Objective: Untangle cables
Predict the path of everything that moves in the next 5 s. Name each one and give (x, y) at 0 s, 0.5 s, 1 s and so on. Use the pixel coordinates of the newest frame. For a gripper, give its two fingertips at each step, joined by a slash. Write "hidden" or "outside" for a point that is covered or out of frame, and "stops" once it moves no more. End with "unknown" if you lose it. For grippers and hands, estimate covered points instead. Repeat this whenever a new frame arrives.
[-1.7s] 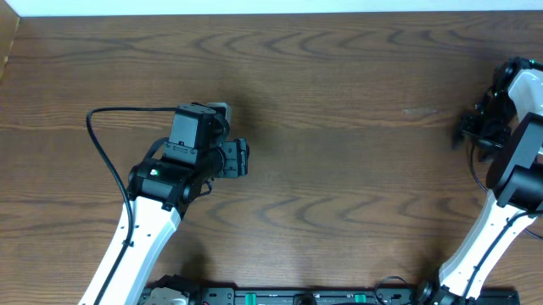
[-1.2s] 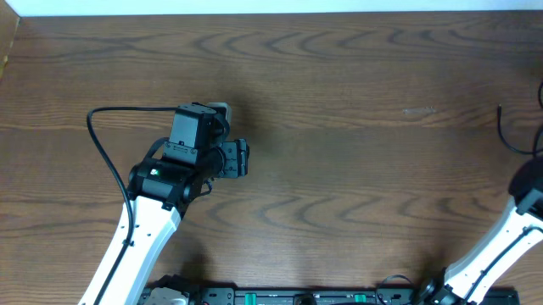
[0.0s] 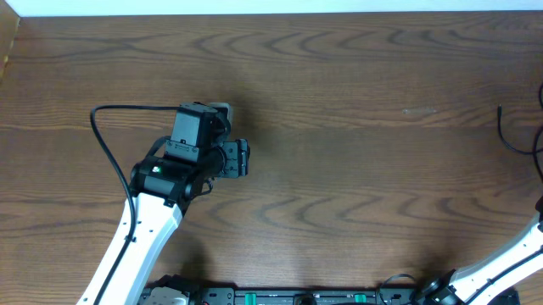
robot's right gripper: outside outside (532, 134)/(533, 174) (523, 158)/(518, 190) (458, 54)/(461, 95) (351, 87)/(386, 83) (393, 82)/(444, 70) (472, 185)/outside (527, 288)/outside (477, 256)/outside (410, 170)/(462, 167)

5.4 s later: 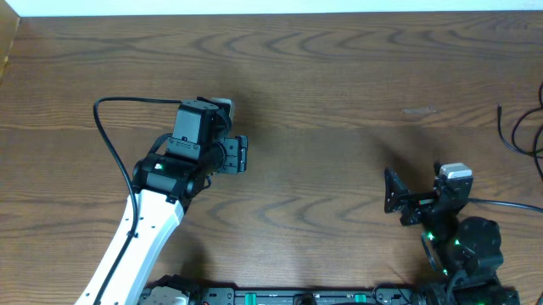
robot's left gripper: (216, 141)/(246, 146) (216, 141)/(246, 146) (216, 141)/(246, 145) (216, 141)/(246, 145) (217, 136)/(247, 141) (219, 119)/(250, 124) (220, 111)/(251, 114) (221, 112)/(252, 113) (217, 90)/(249, 91) (215, 94)/(247, 95) (177, 148)/(210, 147)
robot's right gripper: (387, 168)/(431, 162) (375, 171)/(416, 162) (374, 184)/(414, 178) (374, 184)/(414, 178) (382, 177)/(424, 171) (411, 168)/(456, 170) stops

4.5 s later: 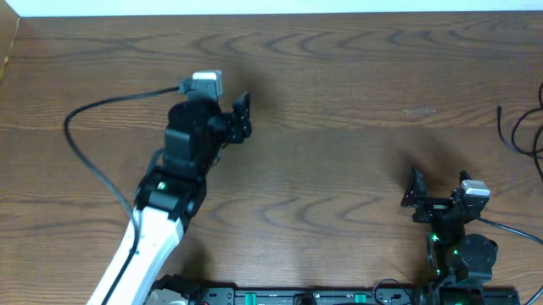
robot's left gripper: (215, 94)/(247, 95) (177, 148)/(210, 147) (168, 166)/(199, 165) (161, 168)/(191, 165) (160, 176)/(189, 170) stops

